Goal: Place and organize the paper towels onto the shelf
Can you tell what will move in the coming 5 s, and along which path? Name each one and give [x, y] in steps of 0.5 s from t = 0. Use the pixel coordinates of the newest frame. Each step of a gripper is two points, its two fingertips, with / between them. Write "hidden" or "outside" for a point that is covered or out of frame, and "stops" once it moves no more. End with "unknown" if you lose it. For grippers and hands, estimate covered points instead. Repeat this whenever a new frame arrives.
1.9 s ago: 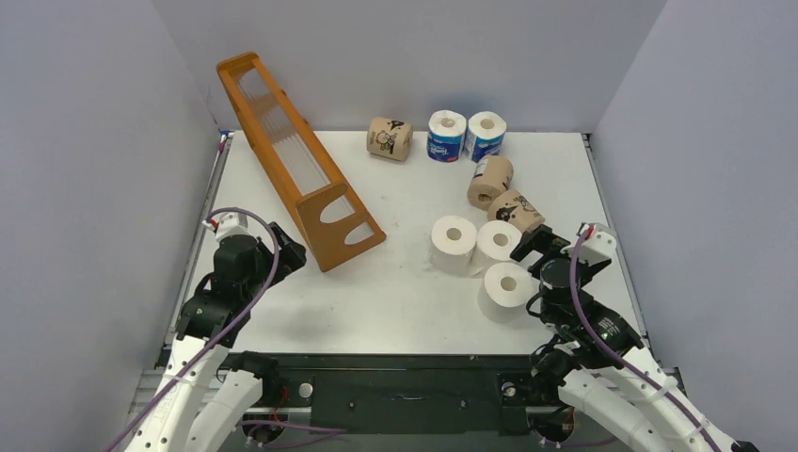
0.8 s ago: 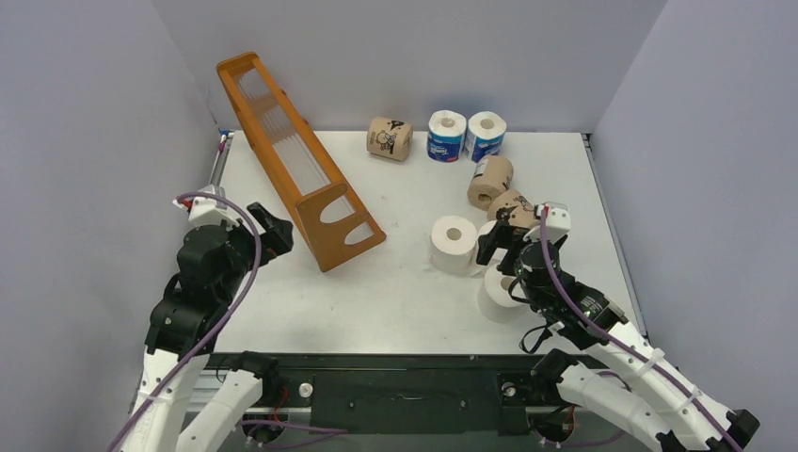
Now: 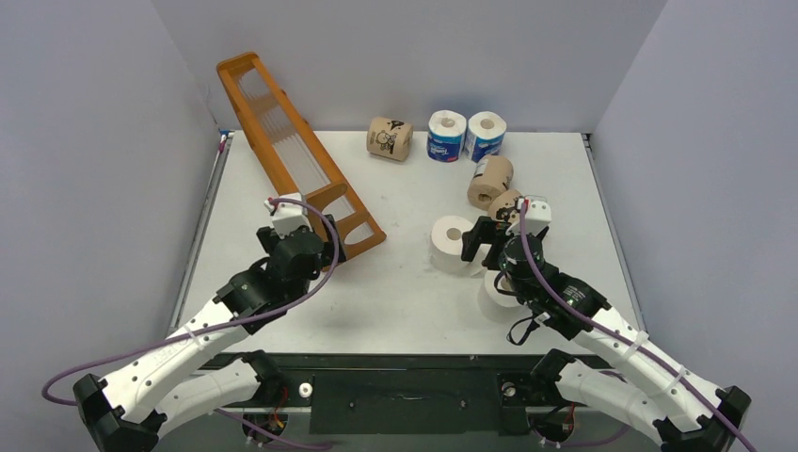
wooden tiered shelf: [301, 170] [301, 170] [294, 170] [287, 173] [284, 175] [284, 175] [284, 175] [282, 175] [283, 176] [300, 176] [312, 177]
robot's left gripper: [301, 241]/[340, 235] [299, 232]/[338, 221] [281, 232]/[313, 218] [261, 244]/[294, 226] [252, 251]/[288, 231] [256, 260]/[292, 242] [257, 263]/[293, 245] [260, 268]/[295, 250] [256, 268]/[291, 249] [258, 270]/[292, 251] [248, 273]/[280, 251]
robot's right gripper: [465, 233]/[500, 239] [468, 232]/[503, 237] [469, 229]/[504, 235] [440, 224]/[474, 228] [370, 203]/[399, 206] [320, 181]/[343, 186] [309, 176]/[326, 182] [310, 181]/[315, 184] [314, 190]/[315, 190] [323, 196]/[324, 196] [332, 206]/[333, 207]

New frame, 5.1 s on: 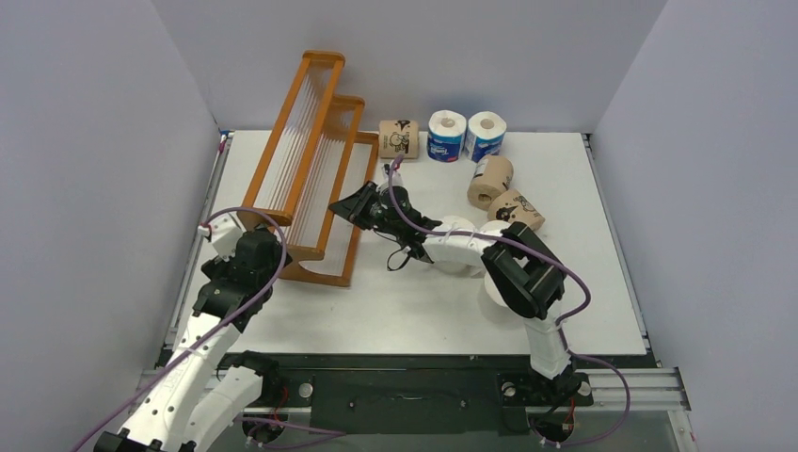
wooden tiered shelf: [313, 177] [309, 177] [308, 177] [307, 177] [307, 177] [307, 177] [306, 176] [300, 176] [297, 174] stops
brown-wrapped paper roll: [399, 139] [408, 141] [408, 141] [408, 141] [408, 141] [408, 141] [413, 142] [419, 144] stops
robot's left gripper: [244, 274]/[276, 251] [231, 277]/[261, 251] [235, 272]/[265, 246] [242, 266]/[271, 240] [244, 266]/[272, 240] [246, 267]/[274, 240] [245, 262]/[272, 235] [226, 265]/[249, 234] [218, 256]/[235, 222] [214, 240]/[229, 207] [218, 227]/[233, 195]
robot's right gripper: [330, 207]/[331, 208] [317, 212]/[318, 213] [331, 212]/[344, 222] [342, 148]/[350, 158] [347, 150]/[356, 161] [345, 147]/[348, 150] [348, 151]/[349, 152] [347, 162]/[348, 162] [351, 171]/[351, 171] [344, 174]/[344, 175] [323, 198]/[323, 198]

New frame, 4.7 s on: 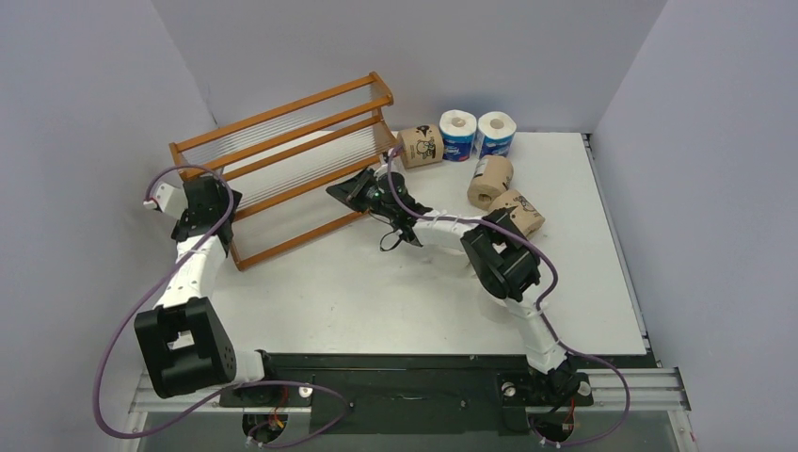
white paper roll: [453, 243] [453, 243] [453, 243] [453, 243] [453, 243] [453, 243] [452, 243] [452, 243] [440, 247] [422, 260] [410, 271]
robot's left gripper: [216, 230]/[230, 198] [219, 228]/[234, 196] [226, 227]/[244, 195] [294, 248]/[325, 230] [329, 271]/[364, 265] [328, 304]/[360, 298] [328, 310]/[359, 303] [325, 305]/[356, 297] [322, 294]/[354, 286] [301, 291]/[331, 276] [309, 290]/[338, 275]
robot's right gripper: [327, 188]/[327, 188] [334, 196]/[337, 199] [347, 190]/[356, 198] [411, 212]/[427, 216] [482, 236]/[503, 241] [458, 233]/[478, 234] [437, 228]/[456, 226] [433, 236]/[448, 233] [425, 247]/[434, 244] [394, 270]/[403, 265] [388, 274]/[403, 266]

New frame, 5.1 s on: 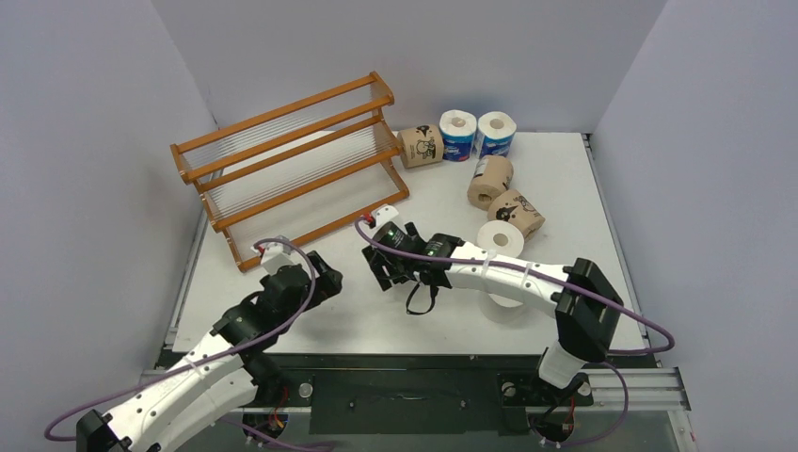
white paper roll: [410, 272] [410, 272] [410, 272] [410, 272] [406, 272] [378, 232] [335, 162] [250, 130] [212, 115] [206, 117] [206, 120]
robot's left gripper: [312, 289]/[342, 276] [338, 272]/[370, 262] [375, 264]/[408, 259] [383, 267]/[409, 265] [391, 265]/[404, 264] [372, 234]/[384, 233] [310, 162]/[322, 157] [224, 133]/[235, 125] [184, 119]/[193, 108] [178, 124]/[186, 112] [181, 130]/[187, 118]
robot's right gripper: [384, 274]/[407, 261] [444, 252]/[476, 250] [471, 249]/[500, 253] [476, 249]/[504, 254] stops

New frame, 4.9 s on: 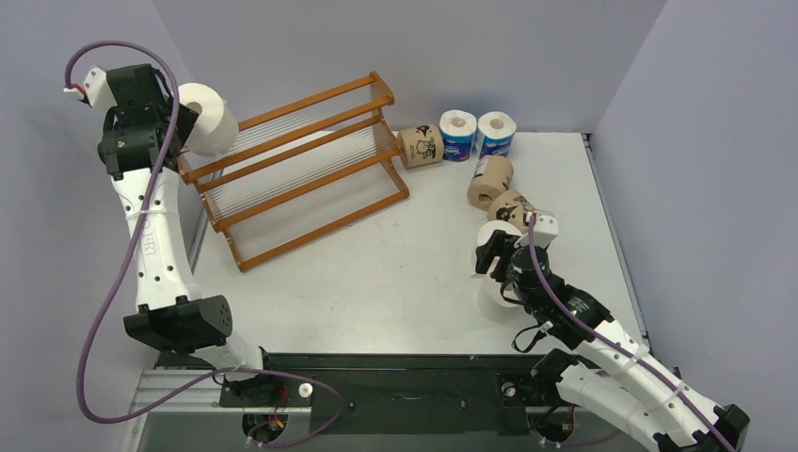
white paper roll: [496, 247] [496, 247] [496, 247] [496, 247] [496, 247] [496, 247] [496, 247] [496, 247] [496, 247] [491, 246] [467, 250]
robot's left gripper: [180, 128]/[186, 116] [183, 133]/[189, 121] [183, 135]/[195, 108] [179, 137]/[197, 99] [198, 134]/[226, 98] [328, 182]/[370, 177] [341, 244]/[377, 240] [334, 290]/[366, 283] [329, 295]/[360, 286] stops
robot's right gripper: [480, 248]/[503, 252] [480, 248]/[503, 253] [480, 248]/[503, 253] [480, 248]/[503, 253] [480, 248]/[503, 254] [490, 243]/[515, 250] [511, 228]/[532, 239] [491, 226]/[511, 232] [480, 233]/[499, 236] [476, 239]/[491, 240] [453, 249]/[464, 248]

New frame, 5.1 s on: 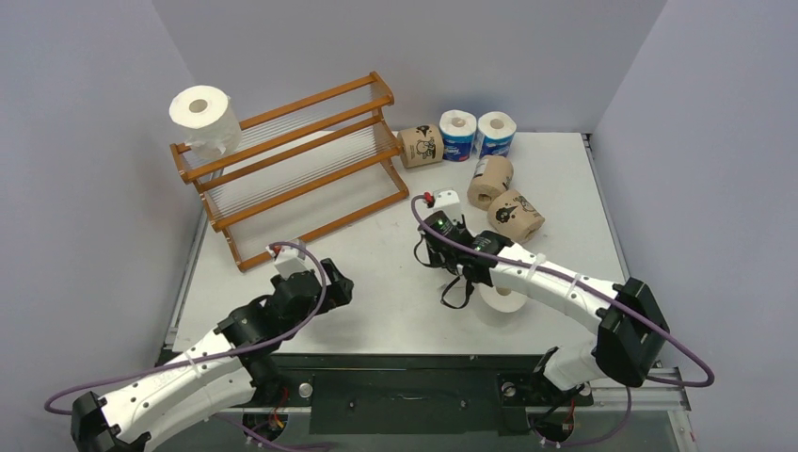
white paper roll: [458, 251] [402, 263] stops
robot's left gripper: [321, 292]/[353, 284] [300, 285]/[331, 273] [291, 286]/[322, 273] [289, 287]/[320, 274] [296, 275]/[327, 265] [352, 252]/[387, 251] [399, 246]/[430, 252] [411, 249]/[434, 255] [409, 250]/[436, 258] [406, 250]/[435, 258] [407, 255]/[429, 261]
robot's right gripper: [439, 249]/[450, 247] [387, 259]/[397, 255] [379, 260]/[389, 257] [371, 258]/[398, 253] [405, 240]/[438, 240] [452, 262]/[482, 265] [465, 260]/[493, 264] [479, 259]/[506, 265] stops

